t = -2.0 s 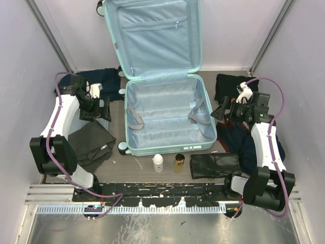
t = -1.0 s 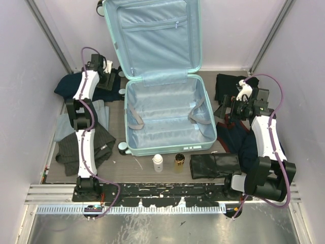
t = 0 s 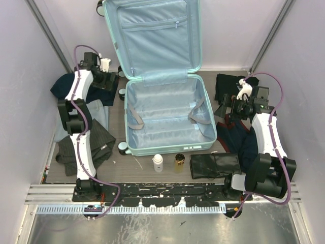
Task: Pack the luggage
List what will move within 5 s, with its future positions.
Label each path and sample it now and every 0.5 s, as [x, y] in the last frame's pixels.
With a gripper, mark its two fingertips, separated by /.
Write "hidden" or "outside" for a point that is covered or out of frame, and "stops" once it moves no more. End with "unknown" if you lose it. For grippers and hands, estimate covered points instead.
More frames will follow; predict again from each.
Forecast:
folded navy garment: [86, 89] [85, 89] [84, 89] [82, 87] [81, 83] [88, 89] [88, 89] [87, 89] [85, 88] [73, 80] [89, 82]
robot's left gripper: [97, 87]/[112, 90] [100, 91]/[114, 97] [101, 91]/[108, 94] [101, 90]/[102, 90] [85, 73]/[86, 73] [106, 89]/[107, 89] [101, 89]/[114, 94] [103, 91]/[112, 95] [102, 91]/[104, 91] [85, 74]/[86, 74] [90, 72]/[91, 71]

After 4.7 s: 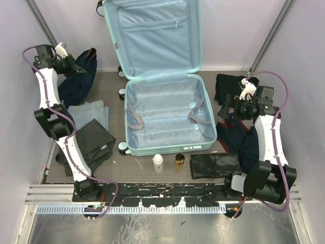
folded navy garment: [76, 80] [100, 84] [123, 88] [140, 93] [153, 100] [160, 108] stops
robot's left gripper: [86, 73]/[87, 72] [98, 71]/[100, 70] [133, 79]/[135, 78] [159, 90]/[160, 90] [173, 101]/[175, 100] [170, 103]/[182, 101] [153, 100]/[164, 109] [148, 106]/[153, 119] [144, 100]/[153, 112] [135, 90]/[148, 101] [130, 93]/[144, 104]
robot's right gripper: [218, 114]/[233, 115] [217, 113]/[232, 114] [214, 105]/[226, 109] [213, 105]/[226, 109] [215, 108]/[229, 111] [216, 110]/[230, 112] [212, 107]/[225, 109] [212, 109]/[225, 109] [227, 102]/[242, 101] [224, 90]/[237, 90] [213, 91]/[225, 90]

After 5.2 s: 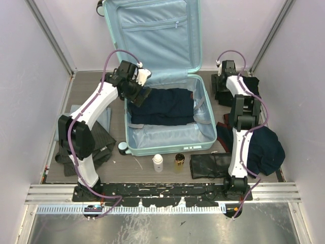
folded black garment: [238, 93] [238, 94] [242, 91] [220, 93] [206, 106] [191, 117] [185, 123] stops
robot's left gripper: [129, 94]/[142, 104] [126, 91]/[140, 100] [126, 91]/[140, 98] [121, 91]/[136, 96] [122, 94]/[137, 99] [117, 96]/[132, 100] [108, 100]/[123, 103] [88, 112]/[104, 114] [92, 115]/[106, 118] [83, 120]/[97, 122] [87, 132]/[105, 127]
robot's right gripper: [215, 92]/[226, 91] [223, 94]/[224, 94] [233, 82]/[234, 82] [217, 85]/[218, 86] [193, 106]/[194, 106] [177, 117]/[178, 117] [165, 122]/[173, 125] [170, 114]/[181, 112] [180, 113]/[191, 111] [184, 114]/[196, 114] [184, 114]/[196, 114]

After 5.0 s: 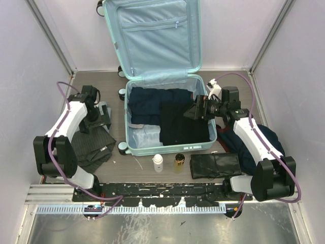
dark grey pinstriped shirt: [85, 148] [85, 149] [85, 147] [101, 132] [124, 127] [140, 126] [151, 126] [152, 127] stops
robot's left gripper: [89, 133]/[107, 128] [95, 143]/[110, 139] [97, 138]/[97, 138] [110, 120]/[111, 120] [139, 122]/[139, 122] [158, 123]/[159, 123] [169, 125]/[170, 125] [156, 118]/[168, 120] [100, 104]/[116, 103] [92, 120]/[109, 121] [98, 121]/[108, 123]
robot's right gripper: [185, 115]/[196, 114] [187, 114]/[199, 114] [189, 114]/[201, 114] [189, 118]/[201, 119] [191, 118]/[202, 119] [192, 119]/[204, 120] [194, 122]/[206, 121] [191, 119]/[201, 118] [168, 119]/[175, 115] [160, 127]/[167, 123] [173, 127]/[181, 124]

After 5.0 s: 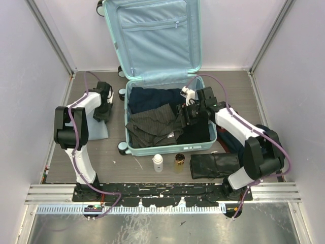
folded light blue jeans: [83, 122] [83, 122] [104, 123] [120, 123] [136, 123] [150, 125] [158, 127] [161, 127] stops
robot's left gripper: [100, 121]/[105, 122] [100, 120]/[101, 120] [112, 112]/[112, 111] [137, 110]/[137, 110] [162, 118]/[162, 118] [172, 122]/[173, 122] [183, 126]/[183, 126] [167, 117]/[178, 121] [147, 115]/[151, 131] [146, 123]/[145, 139] [144, 112]/[146, 129]
robot's right gripper: [173, 126]/[181, 122] [179, 120]/[188, 116] [181, 121]/[190, 118] [184, 121]/[193, 118] [188, 121]/[198, 118] [191, 124]/[201, 120] [191, 125]/[202, 121] [188, 124]/[198, 117] [174, 133]/[179, 118] [179, 140]/[180, 125] [189, 126]/[194, 109]

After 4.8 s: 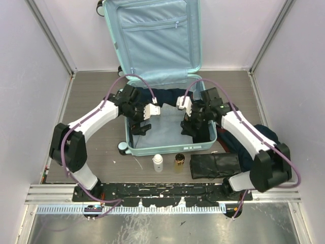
robot's left gripper: [145, 118]/[146, 134] [142, 111]/[146, 128] [138, 115]/[143, 131] [138, 113]/[143, 129] [138, 111]/[143, 128] [139, 108]/[144, 125] [141, 106]/[146, 122] [142, 105]/[147, 121] stops
robot's right gripper: [181, 133]/[185, 117] [205, 143]/[210, 126] [215, 163]/[219, 153] [215, 167]/[217, 157] [216, 163]/[216, 163] [218, 155]/[218, 155] [219, 149]/[221, 144] [219, 163]/[221, 153] [228, 158]/[227, 144] [224, 159]/[223, 149] [223, 158]/[223, 158]

